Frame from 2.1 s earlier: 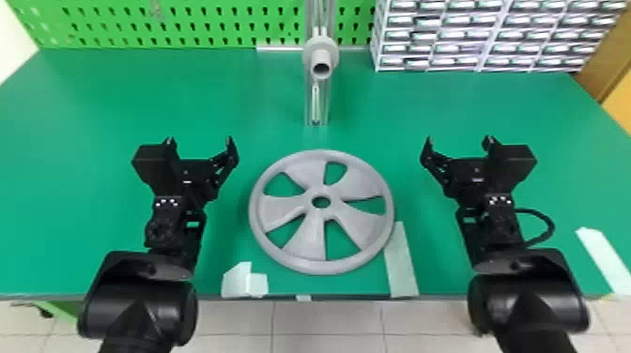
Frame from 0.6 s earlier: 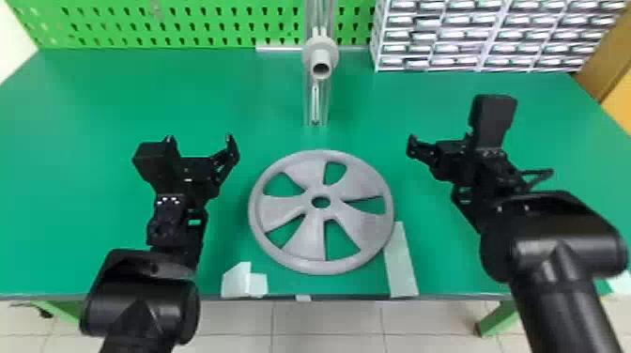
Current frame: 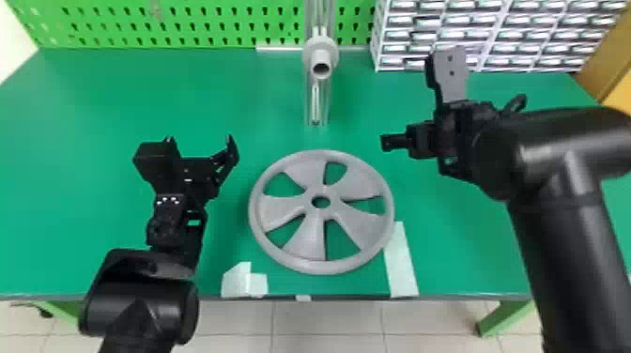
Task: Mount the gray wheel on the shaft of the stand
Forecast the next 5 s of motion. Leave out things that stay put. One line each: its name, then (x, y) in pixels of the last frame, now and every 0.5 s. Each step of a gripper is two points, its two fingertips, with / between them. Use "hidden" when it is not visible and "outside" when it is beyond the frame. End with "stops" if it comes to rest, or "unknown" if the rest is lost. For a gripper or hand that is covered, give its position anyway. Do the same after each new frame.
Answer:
robot's right gripper: (388, 136)/(439, 127) (383, 155)/(432, 145) (373, 165)/(421, 157) (369, 178)/(417, 171) (373, 193)/(419, 187) (377, 199)/(423, 193) (374, 204)/(421, 197) (379, 206)/(425, 200) (383, 204)/(430, 198) (382, 202)/(428, 197) (375, 200)/(421, 194)

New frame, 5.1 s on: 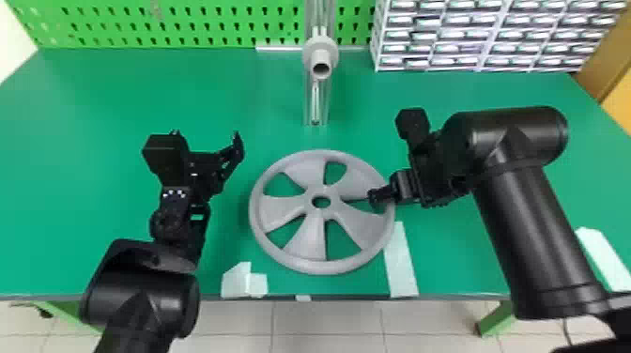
gray five-spoke wheel: (321, 210) (326, 208) (330, 206) (332, 203) (333, 198) (333, 193) (328, 181) (323, 172) (320, 168) (317, 164) (316, 157)
robot's left gripper: (180, 129)/(234, 130) (180, 129)/(234, 130) (180, 128)/(234, 130) (180, 129)/(234, 130) (180, 128)/(234, 130) (179, 128)/(234, 129) (174, 127)/(229, 127) (165, 125)/(225, 124) (166, 124)/(229, 122) (165, 124)/(228, 122) (170, 124)/(233, 121)
robot's right gripper: (374, 200)/(420, 195) (380, 202)/(412, 197) (388, 201)/(403, 199) (393, 200)/(398, 200) (394, 196)/(400, 195) (392, 180)/(398, 179) (386, 163)/(392, 162) (384, 158)/(390, 157) (383, 148)/(389, 147) (380, 144)/(386, 143) (384, 138)/(390, 137)

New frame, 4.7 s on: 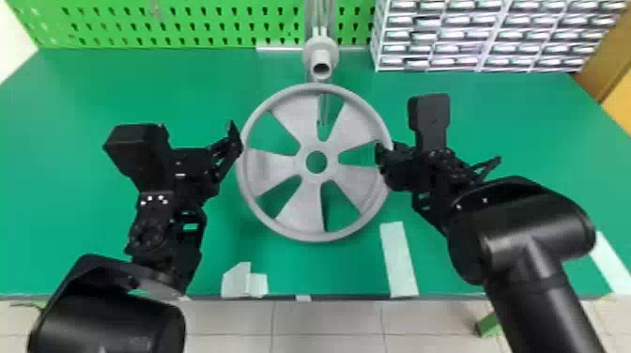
gray five-spoke wheel: (315, 163) (316, 153) (317, 143) (317, 133) (314, 126) (312, 124) (311, 123) (308, 123) (306, 121) (306, 120) (309, 116)
robot's left gripper: (166, 124)/(230, 121) (171, 124)/(235, 122) (175, 125)/(238, 123) (180, 126)/(242, 125) (185, 120)/(248, 120) (198, 103)/(260, 110) (201, 87)/(259, 98) (202, 82)/(253, 94) (213, 72)/(252, 84) (221, 69)/(246, 77) (230, 73)/(247, 78)
robot's right gripper: (381, 143)/(388, 142) (385, 132)/(391, 131) (388, 117)/(395, 116) (390, 106)/(397, 105) (387, 95)/(394, 93) (385, 91)/(392, 89) (384, 89)/(392, 87) (381, 88)/(389, 85) (379, 86)/(386, 84) (379, 86)/(386, 83) (383, 79)/(391, 76)

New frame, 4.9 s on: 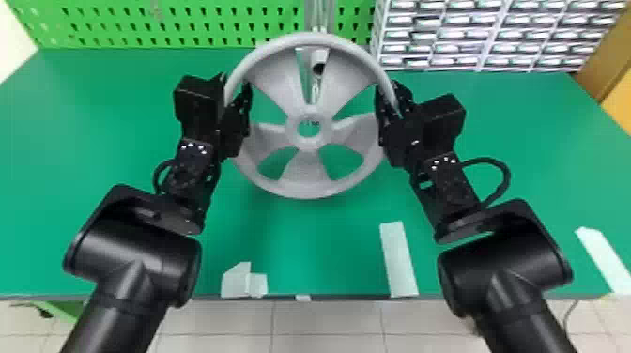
gray five-spoke wheel: (309, 117) (310, 110) (315, 98) (319, 89) (321, 81) (322, 76) (322, 73) (323, 69) (324, 67) (323, 64) (320, 62)
robot's left gripper: (229, 72)/(246, 78) (229, 73)/(246, 78) (232, 62)/(249, 66) (233, 51)/(250, 54) (234, 43)/(251, 47) (236, 36)/(253, 40) (234, 28)/(251, 31) (233, 26)/(250, 30) (233, 19)/(249, 23) (229, 14)/(246, 18) (225, 10)/(242, 14)
robot's right gripper: (382, 80)/(390, 78) (384, 70)/(392, 67) (392, 59)/(400, 56) (399, 52)/(407, 49) (403, 43)/(412, 41) (404, 38)/(412, 35) (405, 34)/(413, 31) (407, 30)/(415, 28) stops

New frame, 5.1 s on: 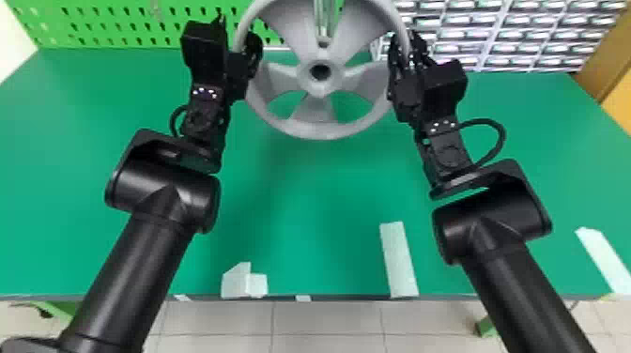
robot's left gripper: (223, 9)/(240, 13) (221, 5)/(238, 9) (220, 8)/(238, 11) (217, 9)/(234, 13) (211, 9)/(229, 13) (210, 8)/(228, 12) (215, 8)/(233, 12) (219, 18)/(238, 22) (213, 14)/(233, 18) (208, 7)/(229, 11) (211, 15)/(232, 19)
robot's right gripper: (405, 26)/(414, 23) (408, 21)/(417, 18) (411, 22)/(419, 20) (409, 27)/(417, 24) (407, 30)/(415, 28) (413, 27)/(421, 24) (414, 27)/(422, 25) (416, 29)/(424, 27) (416, 29)/(424, 27) (417, 27)/(425, 24) (416, 34)/(424, 32)

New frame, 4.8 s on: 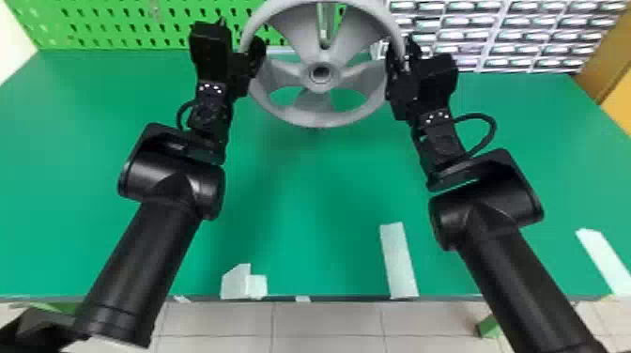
robot's left gripper: (210, 11)/(230, 15) (211, 17)/(233, 21) (209, 14)/(234, 19) (204, 9)/(234, 15) (201, 10)/(234, 16) (196, 8)/(234, 15) (199, 7)/(243, 16) (207, 10)/(251, 17) (214, 12)/(262, 21) (217, 13)/(271, 24) (218, 18)/(274, 29)
robot's right gripper: (416, 31)/(424, 29) (415, 35)/(423, 33) (416, 35)/(423, 33) (414, 33)/(421, 31) (414, 32)/(421, 30) (411, 31)/(422, 28) (404, 33)/(425, 27) (405, 33)/(434, 26) (397, 37)/(434, 27) (394, 40)/(439, 28) (389, 43)/(444, 29)

